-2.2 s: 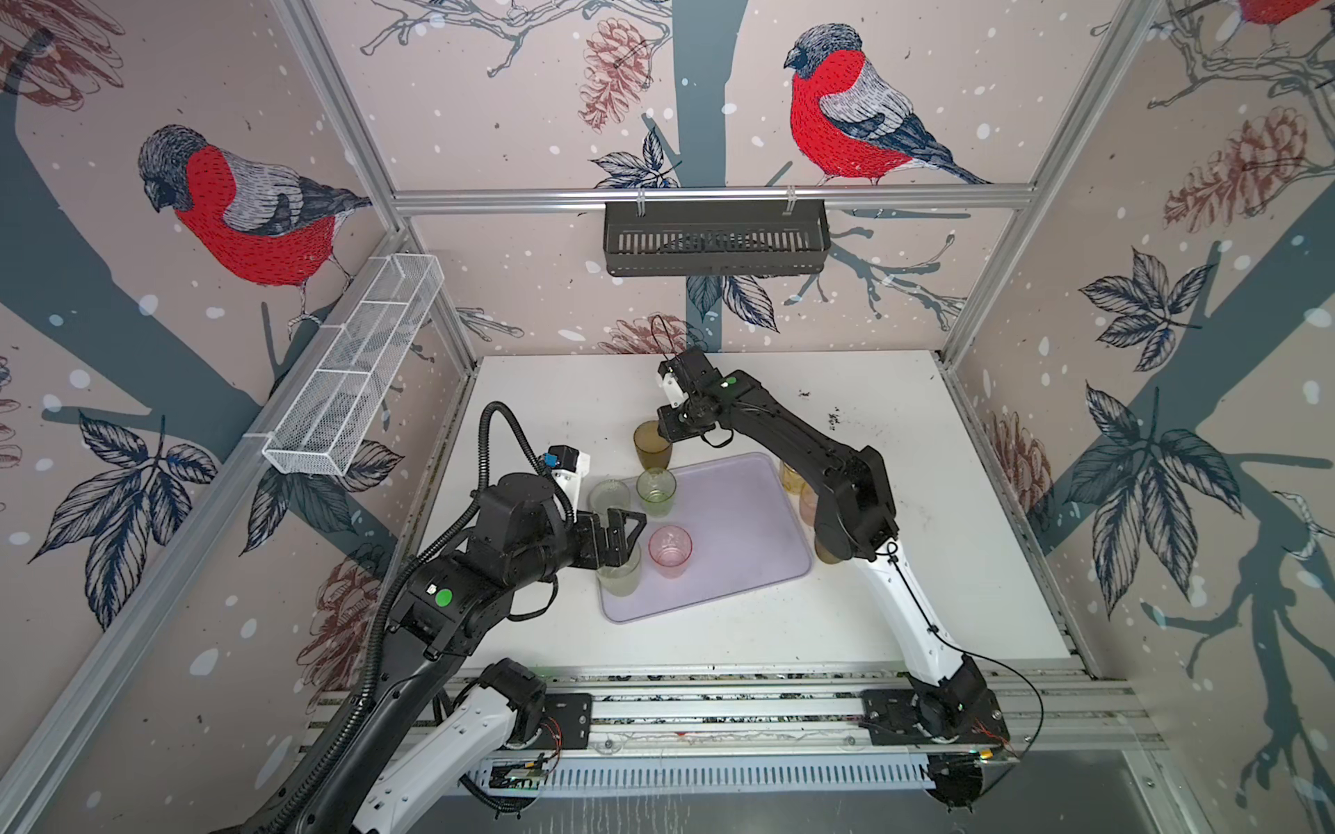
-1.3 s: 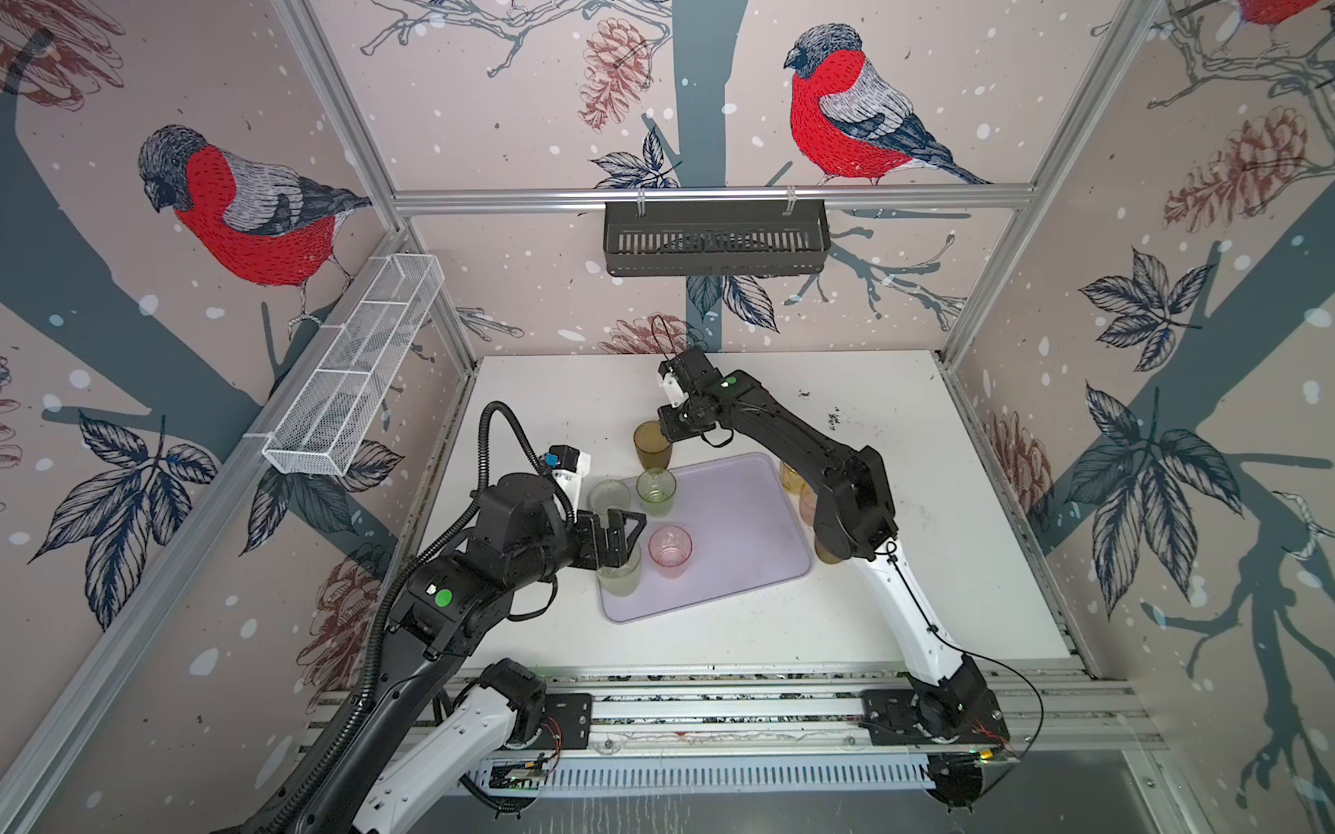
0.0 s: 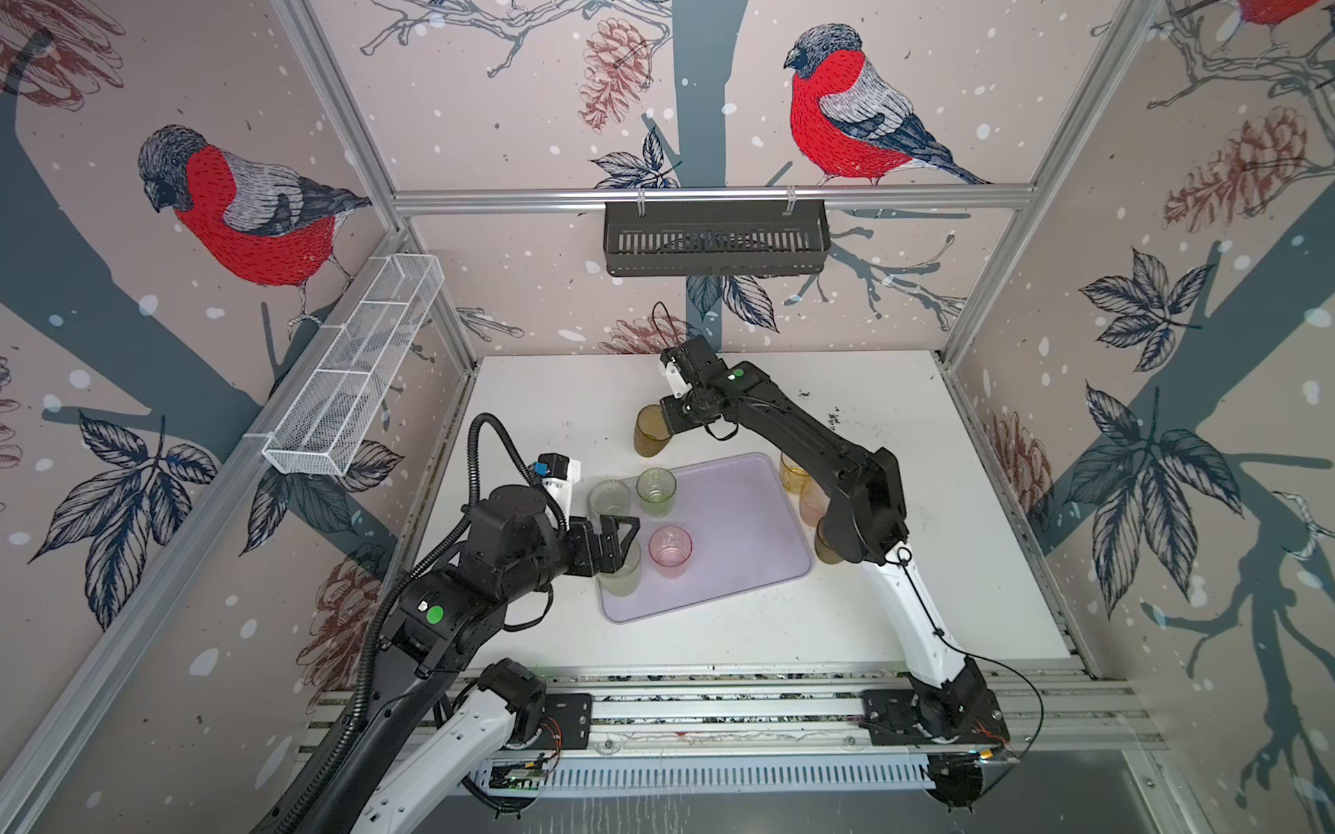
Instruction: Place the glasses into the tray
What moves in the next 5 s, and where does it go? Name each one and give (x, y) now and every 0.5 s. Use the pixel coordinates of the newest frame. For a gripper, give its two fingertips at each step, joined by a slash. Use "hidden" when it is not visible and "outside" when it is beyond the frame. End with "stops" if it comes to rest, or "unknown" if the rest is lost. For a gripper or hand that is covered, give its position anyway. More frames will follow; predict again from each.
brown glass: (651, 432) (665, 426) (680, 421) (694, 427) (707, 434) (722, 446) (717, 458) (708, 468) (703, 473) stops
robot's right gripper: (667, 419)/(669, 418) (682, 405)/(685, 404) (697, 408)/(699, 407) (708, 413)/(711, 411) (725, 420)/(727, 418) (739, 433)/(742, 432) (734, 444)/(737, 443) (722, 454)/(724, 453) (718, 459)/(720, 458) stops

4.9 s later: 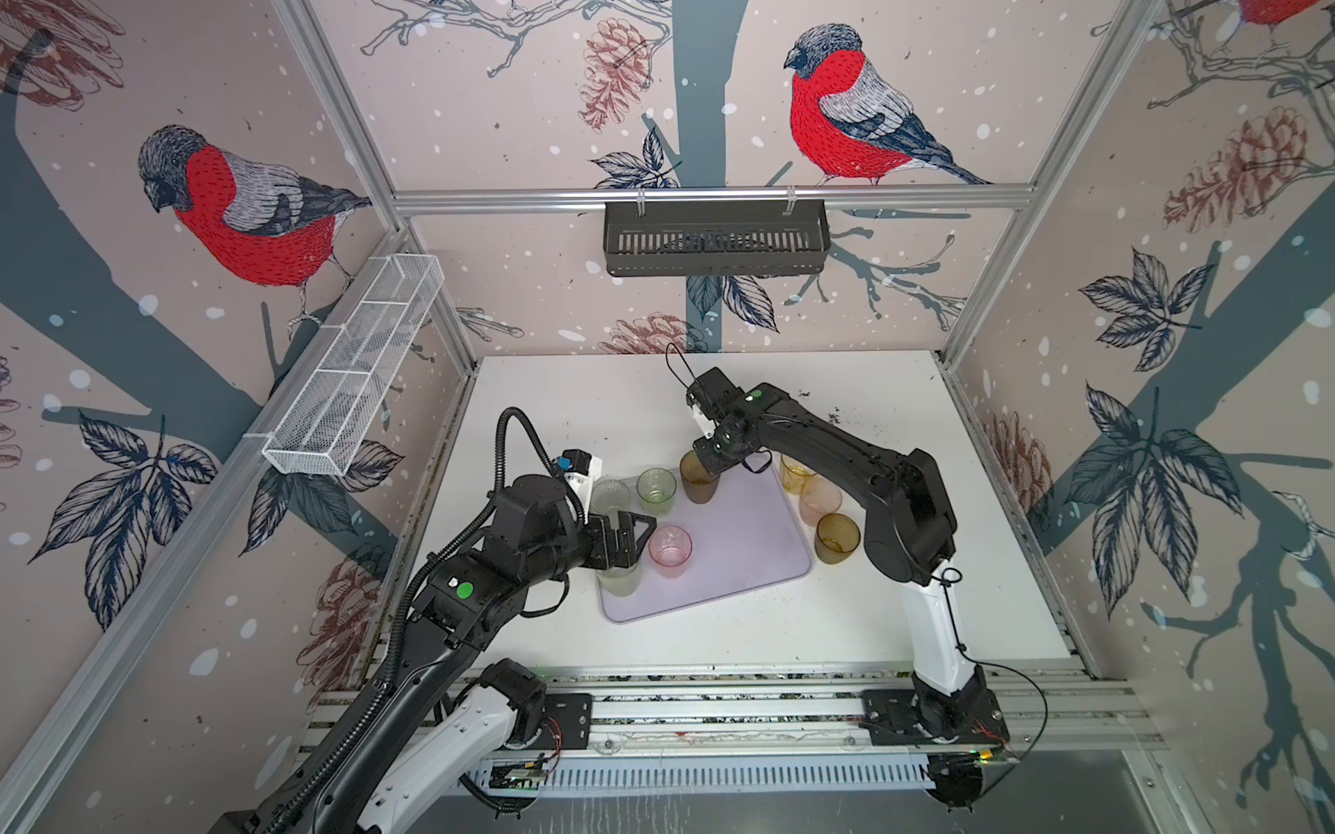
robot's left gripper: (608, 520)/(654, 523) (610, 512)/(657, 516) (609, 511)/(657, 516) (609, 511)/(656, 516) (614, 509)/(661, 514) (622, 503)/(669, 512) (639, 499)/(688, 510) (666, 515)/(715, 530) (679, 523)/(727, 541) stops
robot's right gripper: (713, 462)/(715, 460) (712, 462)/(715, 460) (712, 461)/(715, 460) (709, 466)/(721, 460) (706, 446)/(731, 434) (729, 445)/(765, 432) (761, 440)/(808, 428) (811, 484)/(862, 479) (838, 511)/(886, 518) (837, 525)/(878, 534) (840, 539)/(875, 548)

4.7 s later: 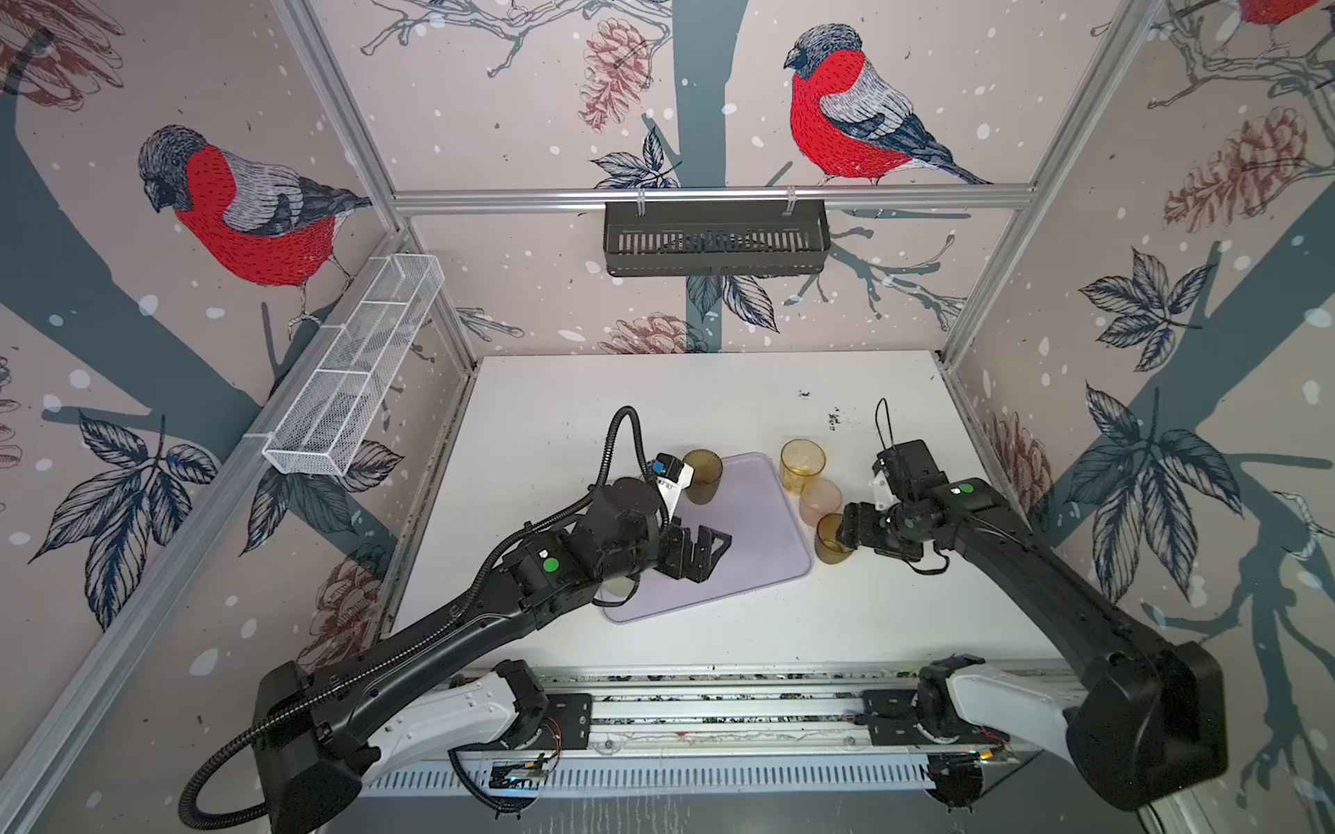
brown glass: (837, 538) (837, 538) (837, 538) (837, 538) (835, 539) (833, 542) (832, 540) (831, 538) (814, 530) (793, 520) (773, 510)
robot's left gripper: (682, 522)/(729, 540) (681, 525)/(729, 541) (682, 523)/(729, 539) (680, 522)/(728, 538) (681, 524)/(728, 540) (682, 524)/(729, 541) (679, 526)/(726, 542) (679, 526)/(726, 542) (677, 524)/(724, 540) (661, 529)/(709, 543) (633, 534)/(682, 542)
robot's right gripper: (838, 536)/(877, 546) (841, 539)/(874, 548) (844, 538)/(870, 545) (846, 538)/(866, 544) (848, 542)/(863, 546) (850, 543)/(857, 545) (853, 543)/(856, 544) (852, 542)/(855, 542) (853, 542)/(856, 542) (839, 531)/(842, 531) (795, 506)/(798, 505)

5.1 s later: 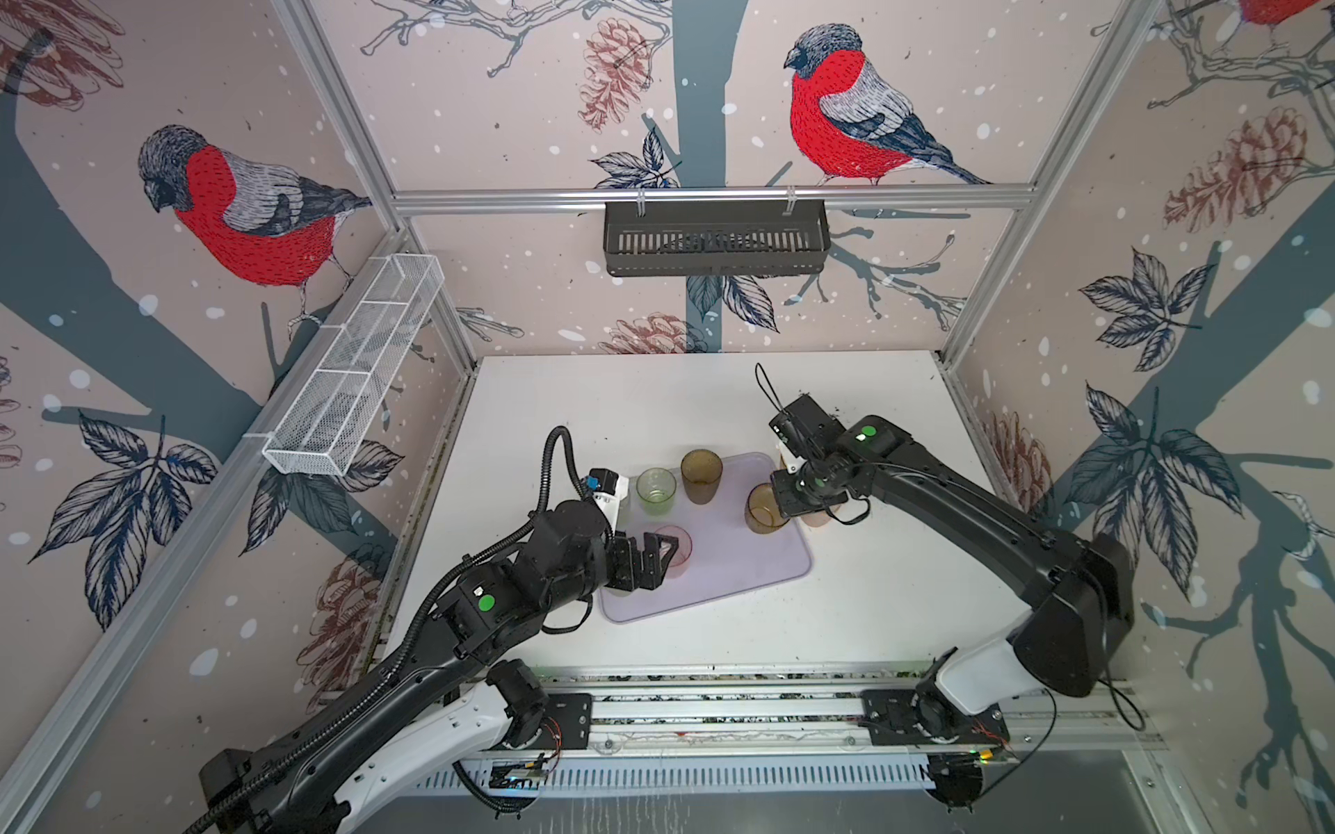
brown glass: (765, 509) (742, 515) (730, 525) (728, 532) (728, 535) (728, 536) stops
robot's left gripper: (627, 536)/(676, 542) (608, 548)/(658, 549) (599, 554)/(650, 554) (596, 555)/(646, 553) (593, 557)/(643, 555) stops
robot's right gripper: (786, 503)/(789, 502) (756, 507)/(759, 506) (745, 516)/(747, 515) (743, 522)/(745, 521) (744, 526)/(747, 524) (745, 526)/(748, 524) (741, 526)/(744, 525) (740, 529)/(743, 528) (735, 529)/(738, 527) stops

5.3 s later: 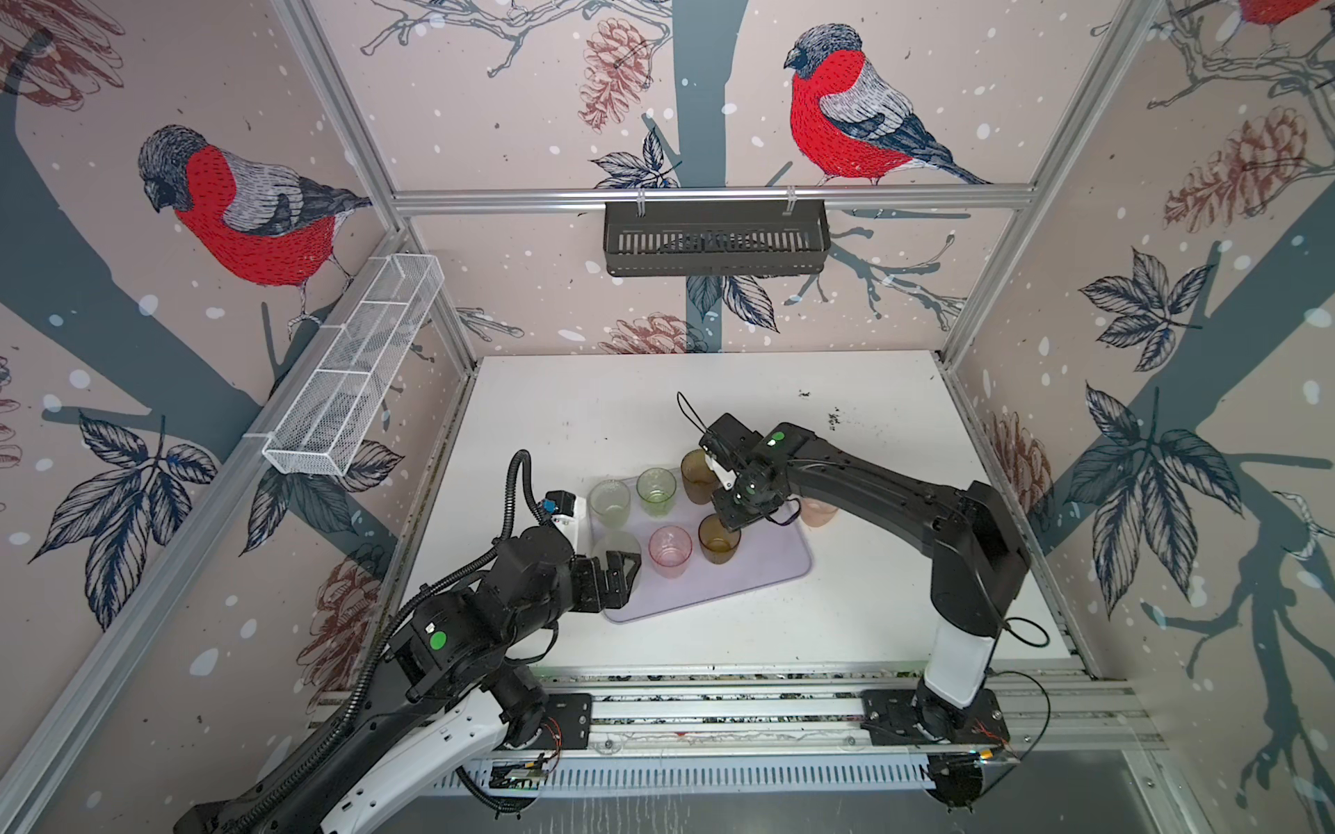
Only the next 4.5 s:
robot's left gripper: (588, 559)/(639, 559) (606, 546)/(658, 552) (625, 531)/(676, 540) (648, 515)/(699, 525) (682, 508)/(732, 521) (701, 500)/(751, 513) stops
robot's right gripper: (722, 523)/(744, 513) (748, 486)/(776, 478) (810, 450)/(851, 446) (834, 447)/(874, 443) (821, 447)/(858, 444) (812, 451)/(842, 448) (810, 454)/(831, 452) (812, 455)/(823, 454) stops

